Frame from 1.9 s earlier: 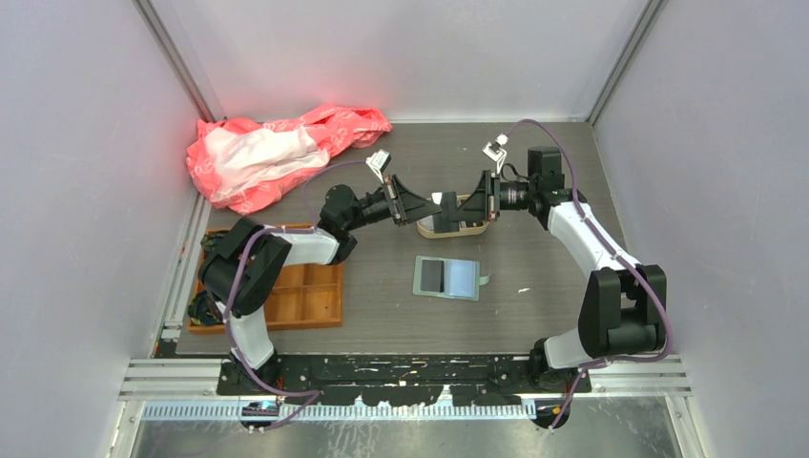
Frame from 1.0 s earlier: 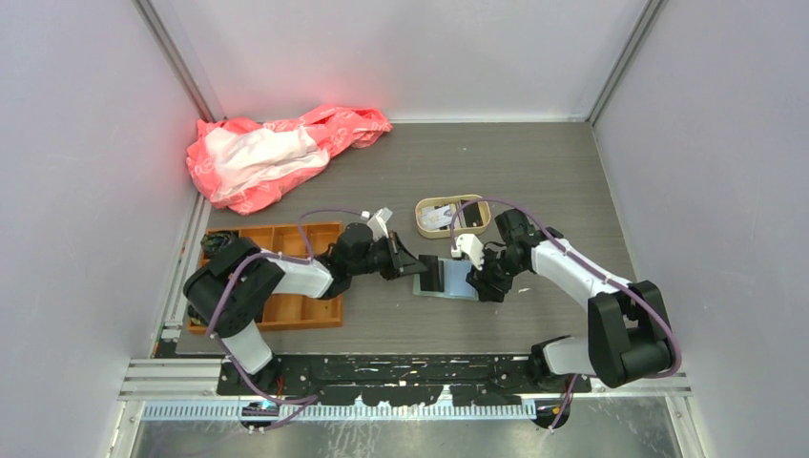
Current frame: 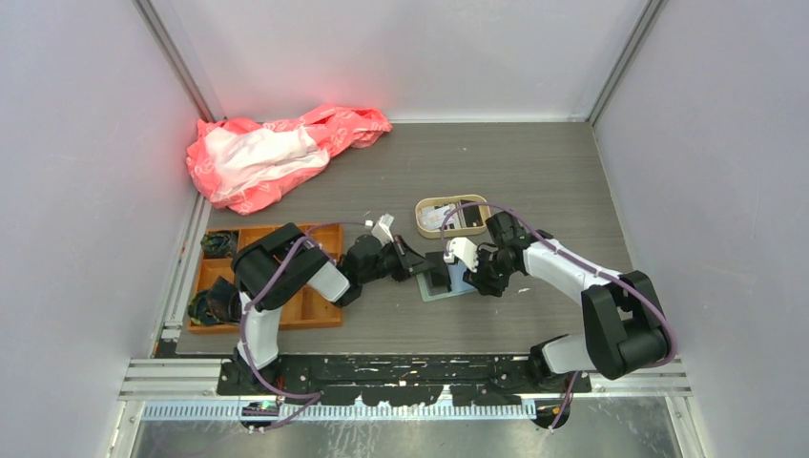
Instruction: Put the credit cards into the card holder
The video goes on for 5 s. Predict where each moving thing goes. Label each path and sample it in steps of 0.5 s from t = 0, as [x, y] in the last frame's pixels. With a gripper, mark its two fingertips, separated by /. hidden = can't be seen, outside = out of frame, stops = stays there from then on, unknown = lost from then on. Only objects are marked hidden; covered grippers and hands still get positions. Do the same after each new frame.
robot's left gripper: [434, 264]/[435, 264] [437, 266]/[438, 266] [434, 266]/[435, 266] [433, 267]/[433, 267] [436, 269]/[436, 268] [436, 271]/[437, 270] [438, 272]/[438, 272] [441, 272]/[442, 272] [448, 271]/[448, 270] stops
robot's right gripper: [481, 292]/[483, 281] [479, 292]/[481, 283] [479, 292]/[480, 283] [478, 292]/[480, 284] [477, 292]/[478, 284] [476, 292]/[478, 284] [476, 292]/[478, 284] [476, 292]/[477, 284] [475, 294]/[477, 282] [460, 287]/[460, 286] [437, 285]/[437, 285]

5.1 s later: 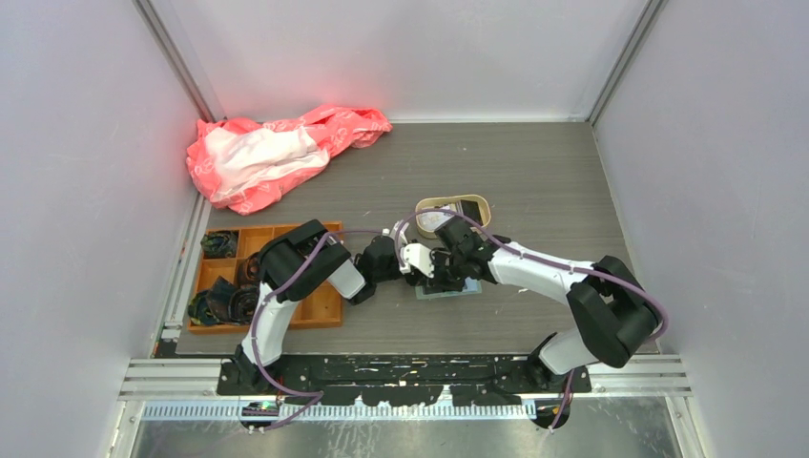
robot's left gripper: [449, 272]/[451, 271] [449, 272]/[451, 269] [449, 271]/[452, 267] [447, 265]/[448, 264] [447, 267]/[447, 267] [455, 261]/[455, 261] [441, 247]/[445, 246] [379, 239]/[391, 236] [343, 249]/[374, 246] [403, 273]/[414, 272] [427, 277]/[434, 276]
robot's right gripper: [437, 284]/[437, 284] [443, 281]/[443, 281] [459, 276]/[459, 276] [470, 260]/[471, 259] [480, 266]/[481, 266] [482, 268]/[483, 267] [470, 253]/[484, 244] [465, 263]/[473, 261] [468, 265]/[475, 264] [467, 265]/[473, 265] [462, 262]/[465, 262]

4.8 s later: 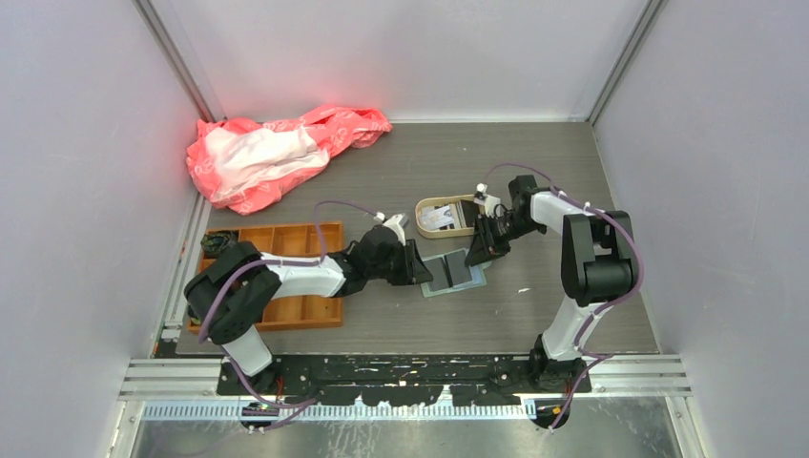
black credit card: [459, 267] [450, 267] [438, 272] stops
robot's left gripper: [423, 277]/[431, 276] [428, 275]/[435, 275] [421, 276]/[428, 275] [402, 266]/[411, 265] [377, 245]/[391, 240] [381, 253]/[395, 248] [384, 255]/[397, 250] stops
robot's right gripper: [466, 263]/[469, 264] [456, 259]/[459, 260] [444, 264]/[447, 266] [442, 259]/[447, 259] [451, 205]/[471, 205] [443, 212]/[457, 214] [442, 216]/[452, 217] [437, 216]/[441, 218] [430, 208]/[433, 210] [422, 210]/[425, 212] [429, 217]/[429, 217]

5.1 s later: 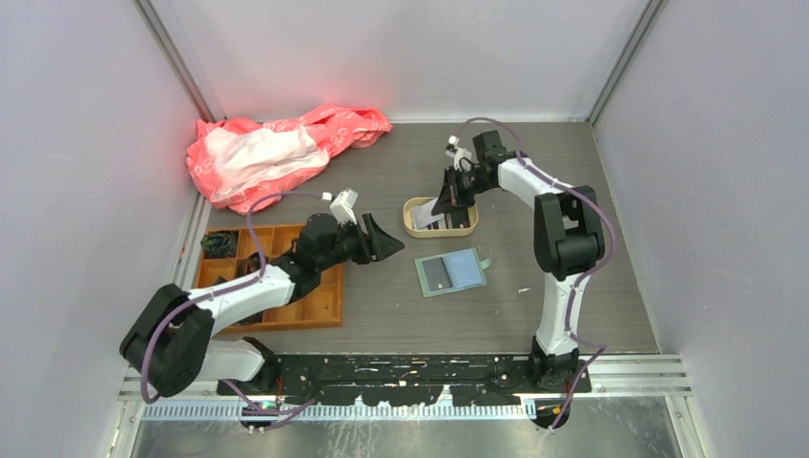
silver-white credit card: [427, 214] [436, 229] [434, 262] [426, 249] [431, 228] [438, 224] [439, 221] [446, 223] [459, 253] [461, 271] [460, 268]
robot's left gripper: [390, 246]/[402, 244] [397, 240]/[407, 249] [421, 275]/[427, 285] [423, 265]/[424, 266] [439, 235]/[439, 235] [446, 235]/[446, 235] [445, 231]/[445, 231] [425, 236]/[432, 237] [393, 250]/[407, 250] [400, 282]/[411, 278] [410, 285]/[422, 280]
robot's right gripper: [434, 213]/[434, 213] [438, 246]/[438, 246] [435, 270]/[435, 270] [451, 245]/[451, 228] [454, 224]/[453, 213] [435, 216]/[438, 212] [435, 208]/[435, 207] [445, 204]/[445, 204] [459, 252]/[459, 252] stops

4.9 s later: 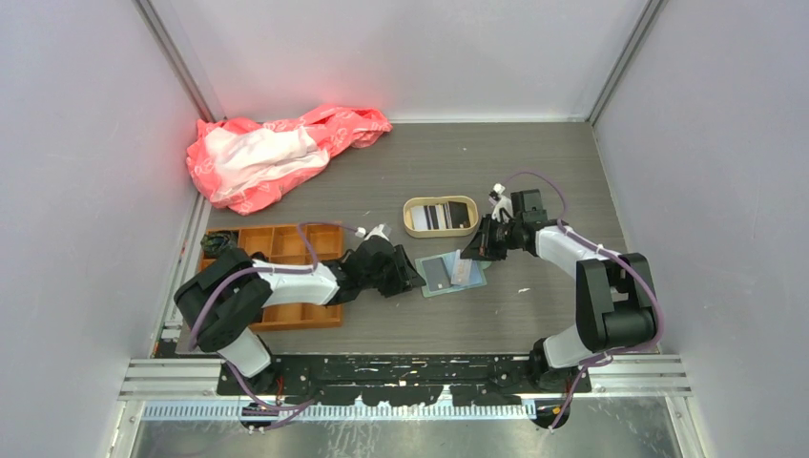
silver-white credit card: [461, 268] [453, 270] [453, 268] [451, 270] [448, 272] [445, 275] stops
robot's right gripper: [462, 256]/[462, 256] [453, 262]/[453, 262] [454, 257]/[454, 257] [454, 259]/[454, 259] [451, 263]/[451, 263] [447, 265]/[447, 265] stops

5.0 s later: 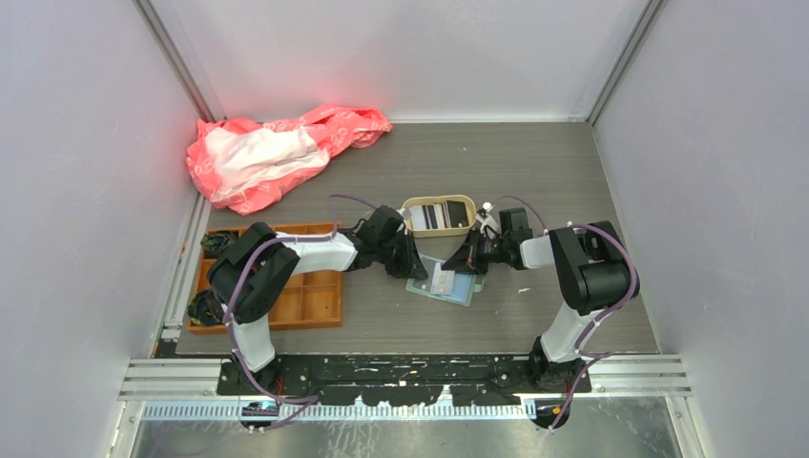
silver-white credit card: [442, 280] [442, 277] [441, 277] [440, 277] [440, 277] hidden [441, 264] [443, 263] [458, 261] stops
green card holder with blue sleeves: [441, 280] [441, 280] [440, 280] [440, 280] [440, 280] [441, 279] [444, 275] [450, 273] [463, 271] stops
robot's left gripper: [423, 276]/[426, 275] [424, 276]/[428, 275] [425, 276]/[429, 275] [457, 285]/[461, 286] [455, 279]/[460, 280] [444, 280]/[449, 281] [431, 275]/[437, 277] [407, 253]/[414, 254] [418, 252]/[426, 252] [427, 251]/[436, 250] [429, 255]/[439, 254]
robot's right gripper: [444, 267]/[444, 268] [443, 267]/[443, 268] [442, 267]/[442, 267] [442, 267]/[442, 268] [442, 267]/[442, 268] [440, 264]/[443, 267] [440, 262]/[447, 268] [446, 263]/[458, 269] [454, 258]/[473, 265] [467, 255]/[481, 263] [481, 261]/[482, 261]

